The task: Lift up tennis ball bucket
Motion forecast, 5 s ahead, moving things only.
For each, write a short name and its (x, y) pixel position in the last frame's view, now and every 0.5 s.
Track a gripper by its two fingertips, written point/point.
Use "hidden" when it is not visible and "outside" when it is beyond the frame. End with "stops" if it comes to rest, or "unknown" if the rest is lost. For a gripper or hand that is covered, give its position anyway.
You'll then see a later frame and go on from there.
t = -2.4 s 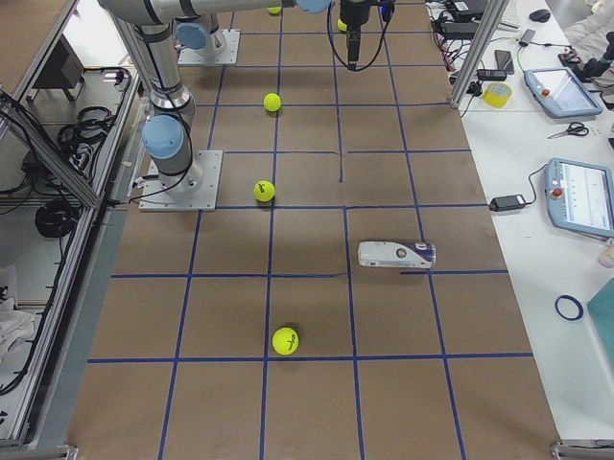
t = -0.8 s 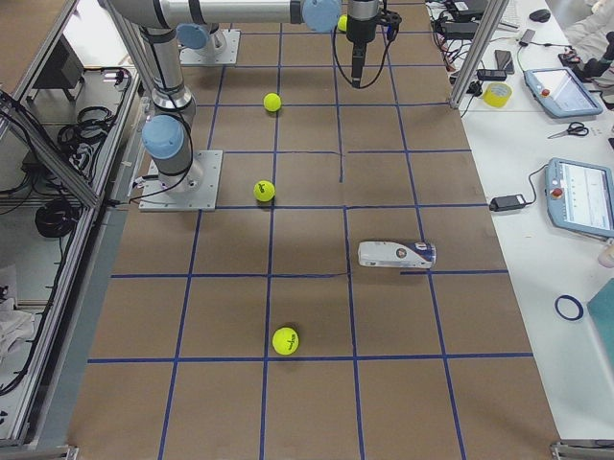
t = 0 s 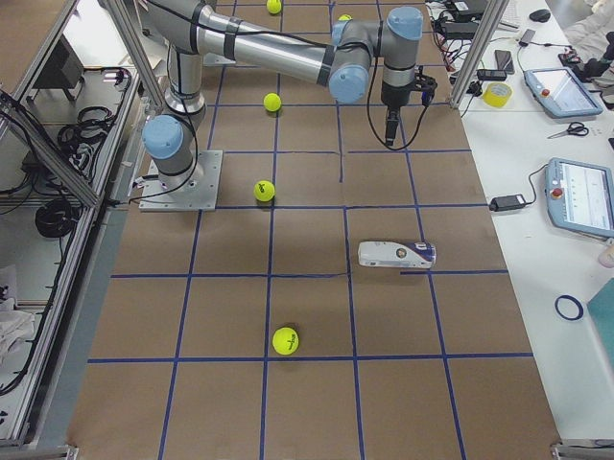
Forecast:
white tennis ball can: (396, 254) (396, 254) (396, 254) (396, 254) (396, 254) (396, 255) (395, 256) (395, 253) (395, 249) (393, 229) (391, 182)
robot's right gripper: (392, 126)/(389, 145) (404, 165)/(404, 185) (412, 198)/(413, 219) (417, 221)/(420, 243) (416, 233)/(421, 256) (412, 241)/(419, 265) (413, 245)/(421, 268) (416, 245)/(424, 267) (417, 246)/(424, 263) (415, 229)/(422, 246) (410, 177)/(420, 191)

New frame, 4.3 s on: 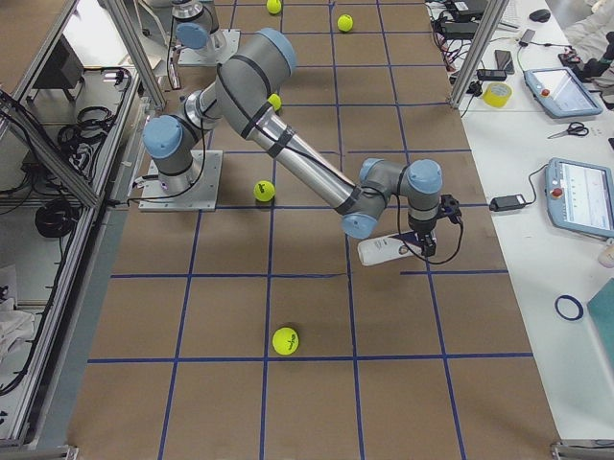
white tennis ball can: (394, 247) (392, 200) (388, 155) (382, 117) (370, 95) (355, 80) (350, 81) stops
robot's right gripper: (418, 238)/(425, 255) (411, 200)/(420, 216) (403, 134)/(416, 145) (383, 100)/(399, 106) (370, 73)/(387, 73) (342, 66)/(358, 63) (337, 69)/(352, 66) (329, 72)/(347, 69) (333, 67)/(354, 65) (353, 72)/(374, 75) (362, 68)/(384, 78)

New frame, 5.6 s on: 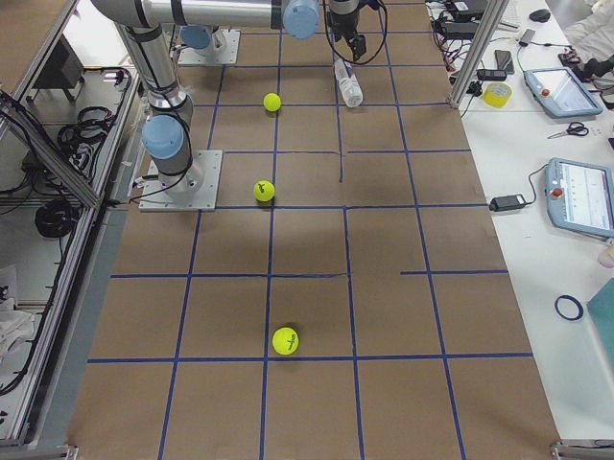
white tennis ball can: (347, 82) (347, 82) (347, 82) (349, 82) (350, 81) (356, 72) (365, 58) (367, 51) stops
robot's left gripper: (336, 8)/(339, 16) (348, 37)/(353, 40) (346, 58)/(352, 58) (342, 66)/(346, 65) (349, 61)/(349, 61) (356, 50)/(356, 50) (368, 36)/(368, 36) (369, 34)/(369, 34) (369, 39)/(369, 39) (370, 38)/(370, 44) (374, 20)/(375, 35)
robot's right gripper: (340, 42)/(357, 60) (329, 36)/(343, 54) (331, 39)/(343, 58) (331, 38)/(343, 58) (331, 38)/(342, 58) (329, 39)/(339, 58) (317, 50)/(325, 68) (312, 53)/(320, 72) stops

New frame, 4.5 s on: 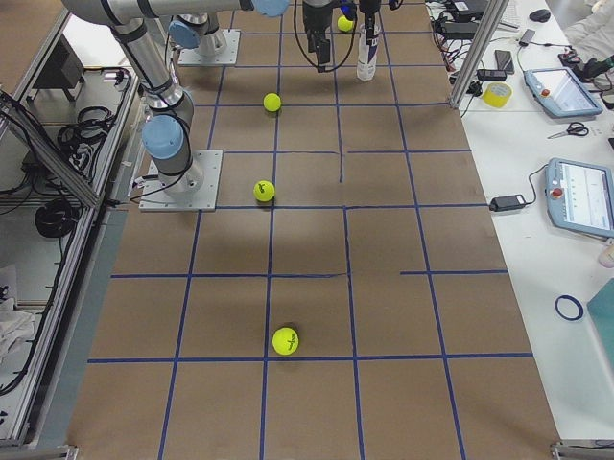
robot's left gripper: (369, 39)/(369, 43) (374, 23)/(375, 36) outside/(364, 9) outside/(334, 1) outside outside outside outside outside outside outside

